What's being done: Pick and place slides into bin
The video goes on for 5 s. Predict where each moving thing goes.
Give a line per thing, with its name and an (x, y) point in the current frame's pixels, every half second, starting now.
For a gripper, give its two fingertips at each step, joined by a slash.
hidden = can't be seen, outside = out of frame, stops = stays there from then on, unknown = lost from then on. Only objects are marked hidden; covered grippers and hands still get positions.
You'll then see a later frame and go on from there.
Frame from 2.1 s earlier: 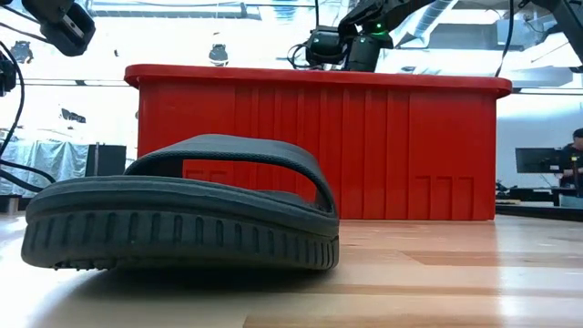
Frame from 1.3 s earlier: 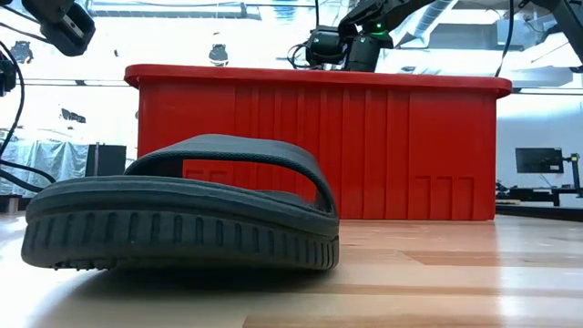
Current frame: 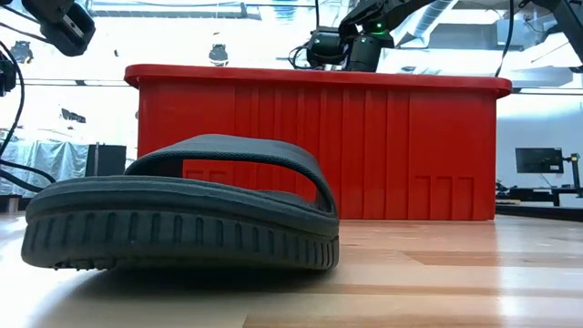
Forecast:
robot's right gripper: (337, 150)/(337, 150) (338, 150)/(337, 151) (338, 151)/(338, 151) (338, 151)/(338, 151) (338, 151)/(338, 151) (338, 151)/(338, 151) (338, 150)/(338, 151) (335, 125)/(335, 125) (342, 56)/(342, 58) (342, 10)/(340, 15) outside

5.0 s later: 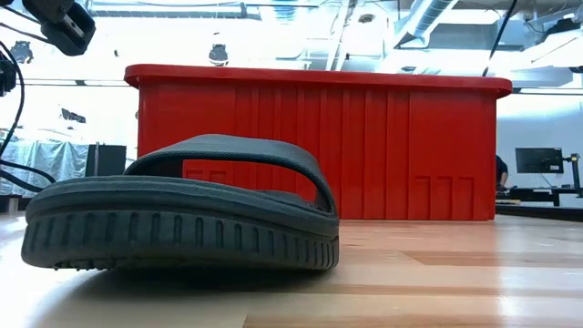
robot's left gripper: outside outside outside (90, 10)/outside outside outside outside stops
robot's right gripper: outside (272, 20)/(267, 33) (251, 64)/(248, 76) (238, 65)/(238, 78) (249, 118)/(250, 129) (243, 117)/(245, 129) (250, 114)/(250, 126) (249, 126)/(250, 136) (253, 163)/(254, 173) (255, 163)/(255, 173) (251, 168)/(252, 175)

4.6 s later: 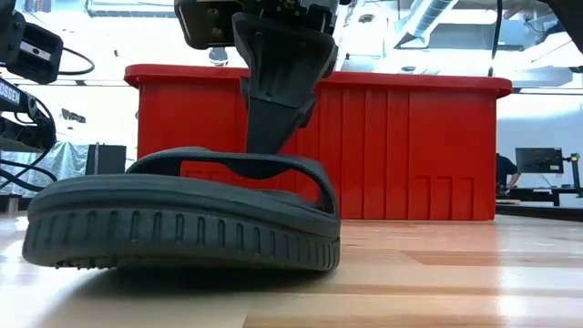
black slide sandal: (184, 210) (185, 208) (185, 206) (192, 205) (206, 206) (206, 210) (216, 213) (212, 217) (210, 222) (218, 227) (225, 230)
robot's right gripper: (254, 164)/(254, 173) (250, 168)/(251, 175) (249, 170)/(250, 177) (247, 173)/(250, 178) (245, 173)/(248, 178) (246, 174)/(248, 180) (268, 170)/(268, 178) (264, 130)/(263, 147) (247, 113)/(247, 133) stops

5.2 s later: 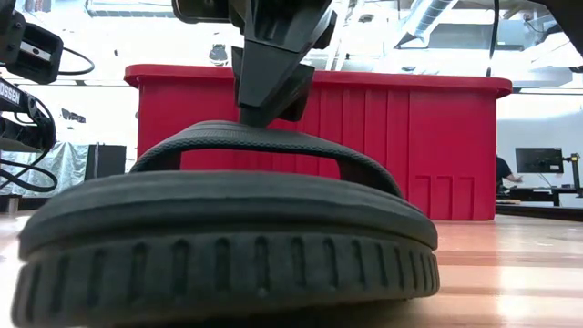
black slide sandal: (225, 230) (226, 233) (227, 229) (242, 161) (292, 70) (338, 11) (366, 1) (387, 15) (383, 66) (401, 90) (403, 92)
robot's right gripper: (246, 110)/(245, 132) (252, 152)/(251, 170) (255, 161)/(254, 162) (256, 89)/(256, 89) outside outside outside outside (388, 39)/(388, 39) (392, 93)/(392, 93) (395, 94)/(395, 94)

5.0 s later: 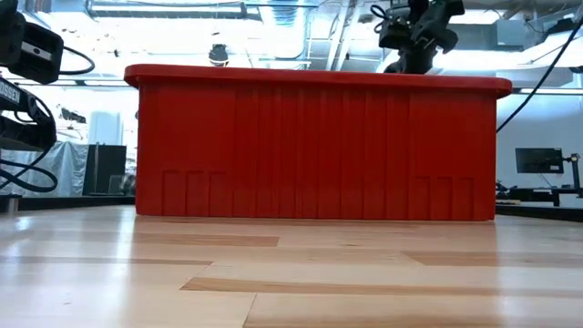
robot's right gripper: (395, 94)/(395, 94) (392, 124)/(392, 124) (394, 132)/(394, 132) (394, 132)/(394, 132) (393, 132)/(393, 132) (393, 133)/(393, 133) (394, 133)/(394, 133) (389, 133)/(389, 133) (389, 159)/(389, 159) stops

